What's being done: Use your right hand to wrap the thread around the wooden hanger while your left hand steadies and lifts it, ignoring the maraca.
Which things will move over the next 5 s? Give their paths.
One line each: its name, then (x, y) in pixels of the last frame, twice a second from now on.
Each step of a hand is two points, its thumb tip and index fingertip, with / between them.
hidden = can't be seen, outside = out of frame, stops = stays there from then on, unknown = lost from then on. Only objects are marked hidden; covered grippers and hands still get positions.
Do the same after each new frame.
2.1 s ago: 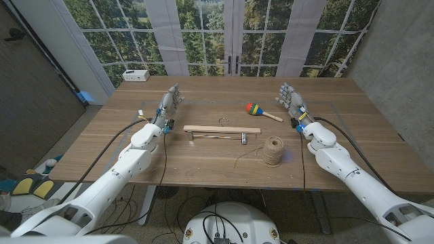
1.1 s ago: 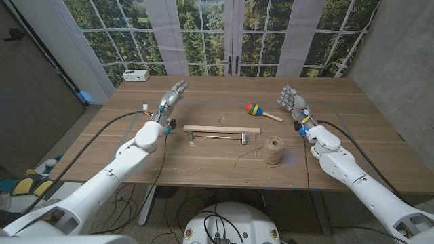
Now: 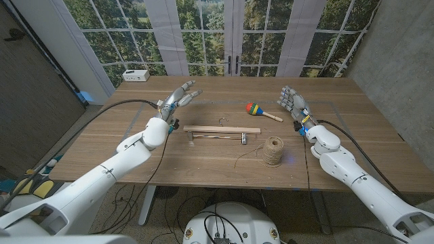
wooden clip hanger: (222, 131) (222, 131) (222, 131) (222, 131) (222, 131) (222, 131) (222, 131) (222, 131) (220, 129) (219, 125) (217, 122)
left robot hand: (202, 91)/(195, 81) (206, 96)/(199, 84) (208, 103)/(203, 91) (210, 110)/(206, 98) (209, 118)/(207, 104) (208, 126)/(207, 110) (208, 132)/(208, 116) (208, 133)/(208, 121) (206, 131)/(207, 122) (204, 129)/(206, 120) (202, 128)/(204, 119)
right robot hand: (277, 102)/(287, 86) (277, 102)/(287, 87) (278, 103)/(287, 88) (278, 104)/(287, 89) (278, 105)/(287, 89) (279, 106)/(287, 90) (279, 106)/(288, 90) (280, 107)/(289, 91) stops

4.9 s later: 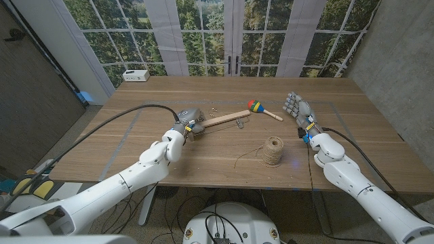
wooden clip hanger: (216, 123) (217, 121) (217, 116) (216, 112) (218, 107) (221, 103) (221, 101) stops
left robot hand: (203, 129)/(204, 120) (201, 124)/(203, 114) (200, 117)/(203, 106) (200, 111)/(202, 101) (201, 108)/(204, 98) (203, 106)/(206, 96) (204, 104)/(206, 94) stops
right robot hand: (283, 108)/(292, 92) (284, 107)/(292, 92) (286, 106)/(291, 92) (288, 106)/(293, 92) (290, 105)/(295, 90) (291, 103)/(295, 89) (284, 97)/(293, 93) (277, 102)/(289, 98) (271, 110)/(285, 104) (265, 120)/(283, 110) (265, 130)/(279, 116)

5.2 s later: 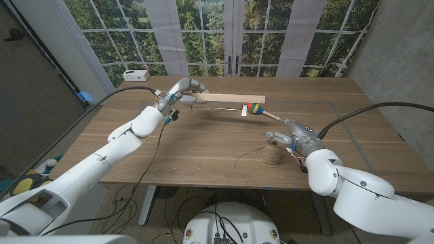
spool of brown twine: (273, 152) (266, 160) (262, 168) (269, 156) (274, 135) (284, 118) (297, 105) (304, 93) (303, 79) (296, 67) (288, 57)
right robot hand: (265, 134)/(277, 119) (255, 149)/(267, 133) (248, 164)/(260, 148) (252, 158)/(266, 141) (254, 135)/(269, 122) (266, 113)/(281, 103) (282, 96)/(299, 89) (290, 81)/(309, 75) (287, 69)/(306, 62) (280, 59)/(298, 51) (271, 49)/(288, 41)

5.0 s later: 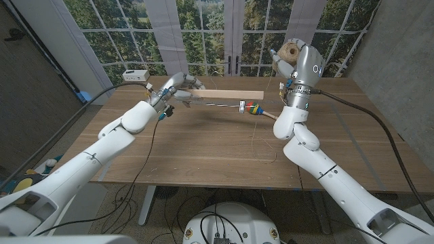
wooden clip hanger: (221, 96) (223, 97) (224, 97) (225, 95) (224, 87) (227, 82) (230, 77) (233, 72) (236, 69) (239, 69) (240, 73)
spool of brown twine: (288, 57) (273, 47) (259, 38) (250, 35) (248, 43) (258, 64) (264, 82) (271, 97) (275, 106) (279, 110) (283, 107)
left robot hand: (202, 98)/(204, 88) (204, 99)/(206, 89) (206, 99)/(208, 89) (206, 97)/(209, 88) (205, 93)/(206, 83) (207, 88)/(209, 78) (209, 82)/(212, 73) (211, 77)/(215, 68) (213, 75)/(217, 65) (215, 76)/(219, 65) (215, 80)/(220, 68)
right robot hand: (271, 49)/(288, 41) (255, 42)/(272, 31) (240, 35)/(255, 20) (230, 35)/(245, 17) (229, 45)/(244, 25) (239, 65)/(254, 48) (247, 82)/(263, 68) (255, 97)/(270, 86) (261, 106)/(276, 96) (266, 110)/(281, 101) (269, 105)/(285, 97)

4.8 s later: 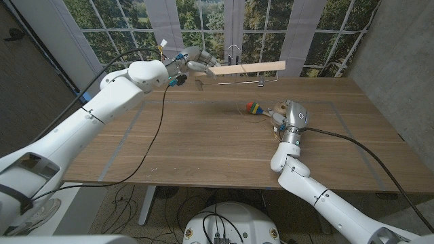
wooden clip hanger: (240, 70) (240, 77) (240, 85) (240, 92) (238, 97) (236, 98) (232, 97) (229, 95) (229, 90) (231, 85) (234, 80)
spool of brown twine: (281, 111) (285, 100) (289, 87) (285, 76) (278, 62) (272, 48) (272, 42) (272, 36) (274, 39) (277, 52) (281, 72)
left robot hand: (215, 77)/(220, 66) (215, 83)/(220, 70) (214, 89)/(221, 77) (213, 93)/(221, 82) (212, 97)/(220, 87) (211, 99)/(218, 89) (209, 99)/(217, 89) (208, 98)/(215, 87) (210, 95)/(215, 84) (212, 91)/(217, 80) (215, 86)/(219, 75)
right robot hand: (268, 110)/(283, 102) (271, 99)/(287, 91) (277, 89)/(290, 79) (272, 77)/(287, 66) (263, 62)/(279, 50) (255, 50)/(271, 34) (254, 43)/(270, 26) (253, 38)/(270, 19) (255, 40)/(273, 20) (257, 51)/(278, 32) (261, 71)/(282, 54)

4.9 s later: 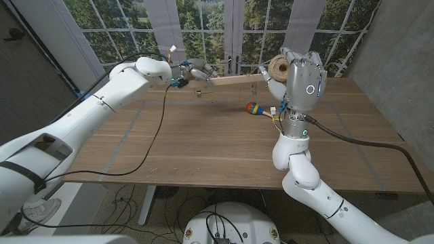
wooden clip hanger: (233, 81) (237, 75) (239, 71) (243, 70) (243, 75) (243, 81) (241, 89) (239, 98) (237, 106) (235, 108) (232, 109)
spool of brown twine: (281, 68) (284, 88) (283, 101) (284, 108) (283, 110) (285, 103) (288, 93) (292, 83) (295, 73) (298, 63) (300, 53)
left robot hand: (214, 87)/(218, 76) (217, 83)/(220, 72) (220, 82)/(222, 69) (223, 83)/(225, 69) (222, 87)/(225, 73) (220, 91)/(225, 77) (218, 96)/(225, 84) (216, 102)/(224, 90) (214, 108)/(224, 96) (212, 109)/(222, 98) (210, 110)/(219, 100)
right robot hand: (260, 67)/(281, 49) (264, 85)/(285, 73) (266, 99)/(283, 88) (268, 107)/(285, 98) (268, 108)/(285, 100) (271, 102)/(287, 94) (274, 92)/(291, 83) (277, 82)/(295, 72) (281, 73)/(299, 62) (282, 62)/(301, 51) (283, 52)/(302, 40)

